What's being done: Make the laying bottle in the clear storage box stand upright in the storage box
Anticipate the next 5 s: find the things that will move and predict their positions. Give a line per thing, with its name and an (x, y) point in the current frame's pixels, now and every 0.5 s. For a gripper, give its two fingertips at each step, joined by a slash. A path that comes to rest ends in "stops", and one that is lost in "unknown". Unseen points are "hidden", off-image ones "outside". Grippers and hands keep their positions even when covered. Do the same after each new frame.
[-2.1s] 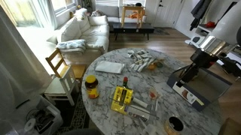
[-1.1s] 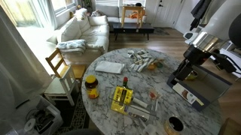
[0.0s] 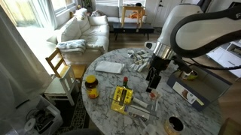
white bottle with purple cap: (137, 113) (137, 113) (137, 113) (137, 113) (137, 113) (137, 113) (138, 111) (139, 109) (140, 109) stops
gripper: (148, 81)/(148, 91) (141, 92)/(143, 101) (138, 93)/(140, 102) (132, 96)/(133, 103) (131, 100)/(133, 107) (131, 104)/(133, 110) (131, 105)/(133, 111) (132, 104)/(133, 106) (135, 103)/(136, 109) (135, 101)/(139, 111) (135, 103)/(139, 113)

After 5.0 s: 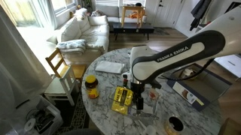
white bottle with purple cap: (141, 110) (141, 110) (141, 108) (141, 107) (142, 106) (142, 105) (139, 104) (134, 102) (130, 101) (126, 98) (127, 98)
yellow packet: (122, 100) (122, 100) (122, 100) (122, 100) (123, 101) (123, 101) (122, 101) (121, 100) (121, 99) (119, 95) (120, 94)
gripper: (135, 103)/(139, 113) (135, 102)/(138, 112) (135, 105)/(137, 111) (136, 104)/(137, 110) (137, 103)/(138, 108) (136, 101)/(137, 107) (134, 101)/(135, 107) (129, 99)/(130, 105) (126, 98)/(127, 104) (123, 93)/(122, 99) (123, 94)/(123, 99)

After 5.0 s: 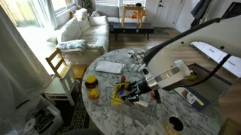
white bottle with purple cap: (127, 98) (129, 100) (130, 101) (131, 102) (135, 102) (140, 102) (141, 103) (141, 102) stops
clear storage box: (133, 105) (134, 101) (134, 101) (134, 101) (135, 101) stops
yellow packet: (120, 94) (124, 87) (124, 87) (124, 88) (125, 89) (125, 89) (125, 89) (125, 90) stops
gripper: (123, 94)/(123, 99) (129, 94)/(129, 104) (131, 96)/(131, 107) (133, 100)/(133, 105) (142, 100)/(143, 105) (142, 92)/(145, 104) (137, 90)/(140, 101) (134, 93)/(137, 104) (134, 94)/(139, 105) (132, 93)/(135, 104) (132, 96)/(134, 103)

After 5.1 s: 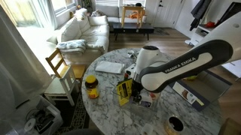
white bottle with purple cap: (141, 100) (140, 98) (138, 98) (136, 97) (134, 97) (135, 97) (135, 96) (133, 94) (132, 93) (132, 94) (137, 92)
gripper: (132, 97)/(134, 103) (131, 93)/(132, 98) (129, 93)/(129, 99) (129, 91)/(128, 97) (128, 89)/(127, 96) (127, 86)/(127, 91) (129, 90)/(129, 95) (128, 85)/(128, 90) (127, 86)/(127, 91) (127, 86)/(128, 91) (133, 83)/(133, 88)

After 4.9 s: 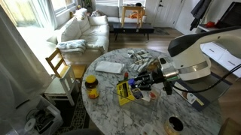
white bottle with purple cap: (136, 91) (140, 95) (147, 97) (151, 98) (153, 100) (153, 97) (150, 96) (145, 98) (144, 101) stops
gripper: (132, 82)/(132, 87) (135, 85)/(135, 91) (142, 86)/(142, 92) (148, 88)/(148, 93) (151, 90)/(151, 94) (151, 87)/(151, 92) (149, 89)/(150, 94) (144, 91)/(145, 97) (142, 93)/(143, 99) (143, 90)/(146, 101) (149, 80)/(155, 91)

